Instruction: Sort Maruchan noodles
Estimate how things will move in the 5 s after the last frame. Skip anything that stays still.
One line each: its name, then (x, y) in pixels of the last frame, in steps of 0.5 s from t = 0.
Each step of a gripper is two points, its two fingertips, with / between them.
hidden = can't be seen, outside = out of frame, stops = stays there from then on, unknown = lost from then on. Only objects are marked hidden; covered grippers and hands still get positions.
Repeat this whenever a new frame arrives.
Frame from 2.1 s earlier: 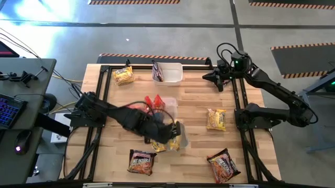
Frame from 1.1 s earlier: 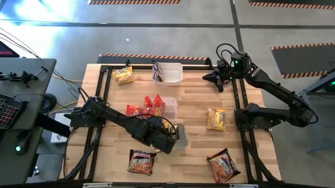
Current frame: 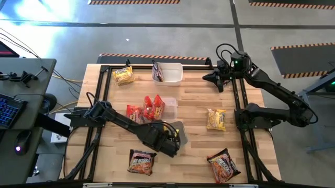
yellow Maruchan noodle packet: (165, 137) (163, 138) (161, 140) (159, 141) stops
gray plastic container: (170, 137) (168, 138) (166, 139) (164, 140) stops
robot's left gripper: (164, 135)/(165, 134) (165, 135)/(166, 135) (164, 140)/(165, 140) (160, 141)/(162, 141) (158, 144)/(162, 143) (157, 146)/(161, 145) (156, 145)/(160, 146) (152, 141)/(156, 142) (162, 124)/(162, 124) (164, 111)/(164, 111) (162, 97)/(162, 97)
robot's right gripper: (203, 78)/(203, 78) (203, 78)/(203, 78) (203, 78)/(203, 78) (203, 78)/(203, 78) (203, 78)/(203, 78) (203, 78)/(203, 78) (203, 78)/(203, 78) (203, 78)/(203, 78) (203, 77)/(203, 77) (205, 71)/(205, 71) (220, 88)/(223, 86)

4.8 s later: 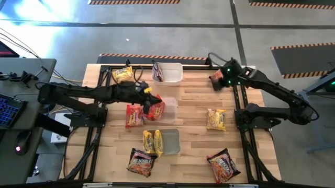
black fire noodle packet: (221, 79) (221, 79) (221, 79) (212, 80) (191, 75) (184, 72) (182, 71) (182, 71) (182, 70) (181, 70) (177, 69)
robot's left gripper: (162, 101)/(162, 101) (161, 92)/(161, 92) (162, 94)/(162, 94) (161, 89)/(161, 89) (161, 80)/(162, 83) (165, 81)/(168, 84) (176, 74)/(181, 77) (176, 70)/(182, 73) (180, 69)/(183, 73) (182, 72)/(182, 72) (175, 69)/(175, 70)
robot's right gripper: (216, 82)/(217, 82) (218, 89)/(225, 85) (215, 89)/(220, 87) (209, 88)/(209, 87) (192, 73)/(192, 73) (185, 68)/(185, 68) (183, 66)/(183, 66) (181, 65)/(181, 65) (180, 65)/(180, 65) (180, 65)/(180, 65) (185, 60)/(187, 59)

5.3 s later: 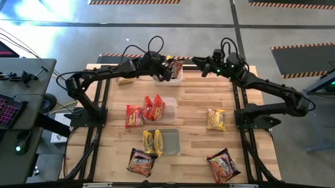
black fire noodle packet: (175, 68) (167, 64) (166, 68) (165, 68) (163, 69) (162, 70) (161, 72) stops
robot's left gripper: (170, 70)/(170, 70) (164, 64)/(164, 64) (163, 68)/(163, 68) (163, 67)/(163, 67) (161, 68)/(161, 68) (158, 66)/(158, 66) (160, 70)/(160, 70) stops
robot's right gripper: (192, 59)/(193, 58) (195, 61)/(195, 61) (195, 61)/(195, 61) (195, 62)/(195, 62) (194, 68)/(194, 68) (193, 68)/(193, 68) stops

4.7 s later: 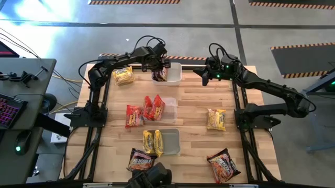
yellow Maruchan noodle packet: (216, 120) (216, 120) (216, 120) (216, 120) (216, 120) (216, 120) (216, 120) (216, 120) (214, 120) (211, 120) (206, 117)
robot's left gripper: (159, 69)/(160, 69) (159, 70)/(161, 69) (159, 69)/(162, 69) (161, 66)/(161, 66) (163, 67)/(163, 67) (163, 75)/(163, 75) (152, 80)/(152, 80) (149, 84)/(149, 84) stops
robot's right gripper: (193, 70)/(193, 70) (193, 70)/(193, 70) (193, 70)/(193, 70) (193, 70)/(193, 70) (193, 70)/(193, 70) (193, 73)/(193, 73) (192, 77)/(192, 77) (205, 99)/(206, 98) (215, 115)/(221, 114) (206, 117)/(212, 116) (207, 116)/(213, 115)

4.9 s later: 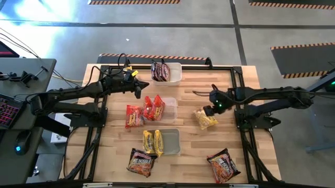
black fire noodle packet: (223, 166) (223, 166) (223, 166) (223, 166) (223, 166) (223, 166) (221, 168) (219, 168) (216, 168) (213, 168) (212, 168)
robot's right gripper: (206, 114)/(211, 113) (208, 118)/(215, 121) (212, 134)/(217, 133) (223, 157)/(227, 154) (224, 159)/(228, 157) (227, 156)/(232, 152) (224, 160)/(228, 156) (229, 164)/(234, 161) (225, 163)/(231, 161) (220, 161)/(222, 161) (216, 160)/(220, 158)

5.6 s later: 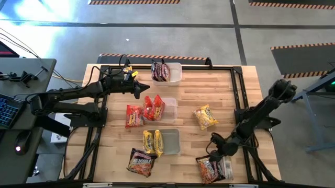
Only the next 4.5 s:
yellow Maruchan noodle packet: (206, 117) (206, 117) (206, 117) (206, 117) (206, 117) (206, 116) (205, 114) (204, 112) stops
black fire noodle packet: (210, 169) (207, 172) (205, 171) (198, 137) (196, 127) (195, 126) (194, 124) (193, 122) (191, 122) (190, 122)
robot's right gripper: (209, 161)/(213, 157) (209, 163)/(210, 162) (205, 160)/(206, 160) (200, 132)/(200, 132) (197, 109)/(197, 109) (205, 129)/(211, 130) (201, 129)/(208, 131) (199, 122)/(204, 125) (199, 117)/(204, 120) (195, 119)/(199, 121)

